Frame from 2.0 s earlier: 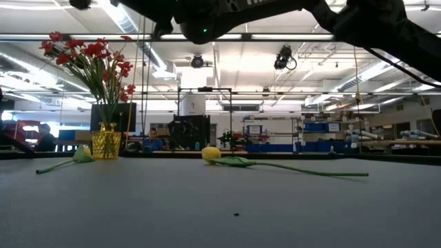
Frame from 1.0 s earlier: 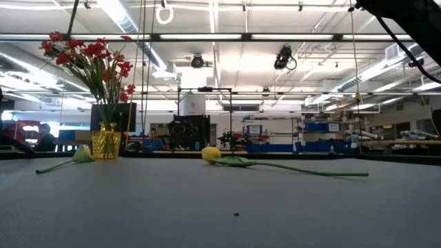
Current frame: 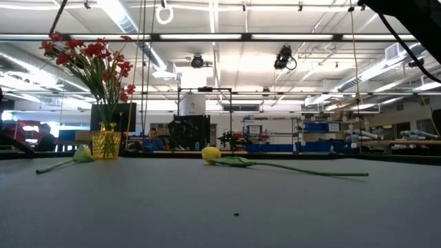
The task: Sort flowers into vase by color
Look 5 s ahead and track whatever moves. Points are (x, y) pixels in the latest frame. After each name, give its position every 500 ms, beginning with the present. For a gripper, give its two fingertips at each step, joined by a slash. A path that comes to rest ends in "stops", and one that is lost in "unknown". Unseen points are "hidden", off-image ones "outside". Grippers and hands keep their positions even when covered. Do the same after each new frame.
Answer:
robot's right gripper: outside outside outside outside outside outside outside outside outside outside (176, 18)/(191, 28)

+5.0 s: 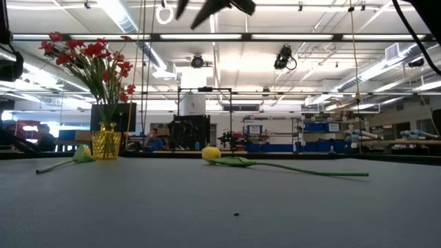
yellow tulip with green stem: (274, 164) (274, 164) (274, 164) (274, 164) (274, 164) (253, 152) (200, 123) (170, 74) (157, 47) (152, 35) (149, 32)
robot's left gripper: outside outside outside outside (165, 45)/(165, 29) (156, 64)/(155, 50) (133, 53)/(130, 38) (138, 38)/(136, 20) (145, 19)/(142, 3) (151, 10)/outside outside
robot's right gripper: (176, 18)/(191, 28) (198, 66)/(212, 72) (226, 117)/(238, 118) (242, 139)/(253, 139) (250, 169)/(263, 169) (254, 170)/(255, 170) (196, 131)/(196, 131) (165, 63)/(165, 63) (151, 33)/(151, 33) (147, 22)/(148, 22) (146, 15)/(146, 15)

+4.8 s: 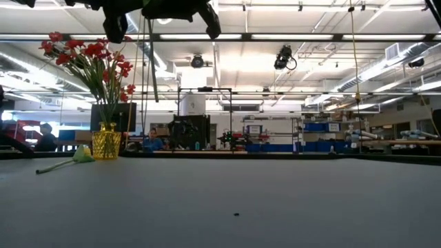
yellow tulip with green stem: (150, 30) (147, 36) (69, 28) hidden hidden hidden hidden hidden hidden hidden hidden
robot's left gripper: (155, 1)/outside outside outside outside outside outside outside outside stops
robot's right gripper: (146, 15)/(146, 16) (143, 13)/(149, 19) (147, 28)/(162, 47) (150, 19)/(165, 40) (151, 15)/(166, 37) (150, 17)/(165, 39) (146, 11)/(162, 36) (142, 6)/(160, 33) outside/(155, 28) outside/(155, 20) outside/(155, 17)

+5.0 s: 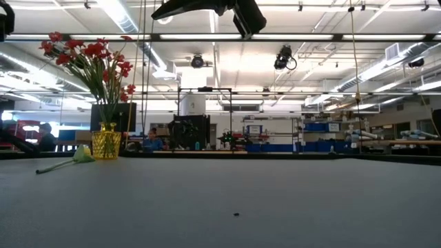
robot's left gripper: outside outside outside outside outside (100, 5)/outside (84, 80)/(106, 67) (65, 128)/(92, 122) (60, 157)/(85, 153) (68, 164)/(87, 161) (75, 163)/(84, 162)
robot's right gripper: outside/(155, 17) outside/(157, 19) outside/(162, 30) (141, 28)/(162, 56) (137, 71)/(154, 92) (129, 96)/(145, 114) (157, 111)/(176, 124) (165, 119)/(184, 130) (168, 121)/(187, 131) stops

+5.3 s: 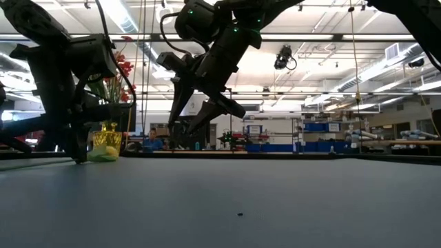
yellow tulip with green stem: (65, 160) (72, 156) (80, 126) (92, 64) (107, 27) (107, 29) (107, 30) (107, 31) hidden hidden hidden
robot's left gripper: (82, 162)/(84, 161) (89, 160)/(90, 160) (108, 136)/(108, 136) (128, 65)/(128, 64) (137, 14)/(137, 13) (141, 9)/(141, 8) (141, 13)/(141, 5) (137, 13)/(137, 6) outside outside outside
robot's right gripper: (170, 122)/(188, 133) (169, 122)/(188, 133) (167, 121)/(186, 133) (140, 98)/(159, 115) (102, 14)/(114, 39) (108, 15)/(113, 26) (109, 27)/(110, 28) (106, 31)/(106, 31) (99, 38)/(113, 61) (105, 52)/(127, 79) (108, 57)/(134, 86)

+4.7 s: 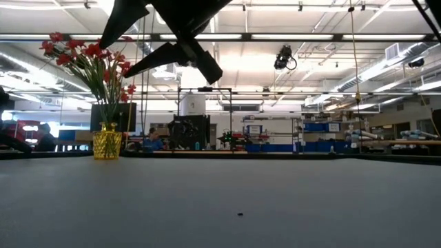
robot's right gripper: (106, 48)/(128, 76) (112, 62)/(138, 89) (116, 66)/(142, 93) (115, 66)/(142, 93) (117, 68)/(151, 97) (114, 63)/(150, 94) (114, 61)/(151, 93) (113, 59)/(151, 93) (112, 59)/(151, 93) (113, 60)/(151, 93) (120, 68)/(158, 99)

